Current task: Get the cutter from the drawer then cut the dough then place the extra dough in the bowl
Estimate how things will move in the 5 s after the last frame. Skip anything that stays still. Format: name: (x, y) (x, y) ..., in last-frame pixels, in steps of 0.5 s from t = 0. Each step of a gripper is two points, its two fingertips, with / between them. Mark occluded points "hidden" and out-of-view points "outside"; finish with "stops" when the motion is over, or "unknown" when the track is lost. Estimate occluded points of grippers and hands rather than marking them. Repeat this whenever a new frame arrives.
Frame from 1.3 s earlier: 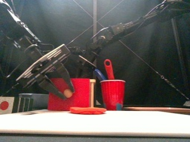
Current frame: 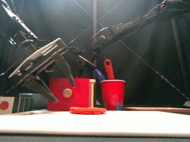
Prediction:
robot's left gripper: (51, 93)/(70, 76) (41, 72)/(51, 51) (40, 61)/(40, 45) (35, 67)/(36, 52) (35, 67)/(36, 52) (34, 68)/(35, 53) (33, 68)/(35, 53) stops
robot's right gripper: (76, 81)/(76, 81) (76, 73)/(76, 73) (77, 63)/(78, 64) (73, 63)/(76, 67) (73, 76)/(76, 79) (71, 78)/(74, 80) (69, 75)/(72, 77) (69, 75)/(72, 77) (69, 77)/(72, 79) (69, 77)/(72, 79) (69, 80)/(72, 82)

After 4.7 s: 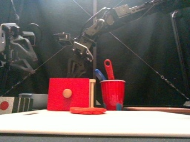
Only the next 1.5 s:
robot's right gripper: (69, 77)/(72, 79) (69, 81)/(72, 83) (70, 76)/(72, 77) (72, 65)/(74, 68)

